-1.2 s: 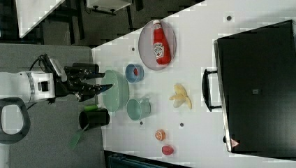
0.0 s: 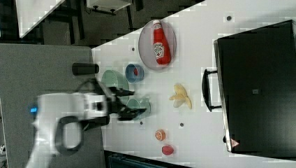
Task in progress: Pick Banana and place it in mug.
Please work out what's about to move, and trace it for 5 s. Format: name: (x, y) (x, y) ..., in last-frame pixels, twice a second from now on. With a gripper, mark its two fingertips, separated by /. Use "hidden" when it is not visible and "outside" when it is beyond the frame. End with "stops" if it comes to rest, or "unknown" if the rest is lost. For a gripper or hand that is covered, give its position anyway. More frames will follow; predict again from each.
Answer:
peeled toy banana: (181, 96) (181, 96) (181, 96) (181, 97) (179, 94) (159, 96) (131, 101) (111, 105) (109, 107) (108, 109) (115, 111)
black robot gripper: (135, 93)/(147, 110) (161, 98)/(172, 112) (171, 91)/(183, 105) (179, 93)/(191, 105) (178, 91)/(186, 98) (159, 93)/(166, 99) (131, 97)/(139, 105) (110, 101)/(119, 109) (109, 104)/(117, 111) (108, 106)/(115, 113) (113, 106)/(119, 115)

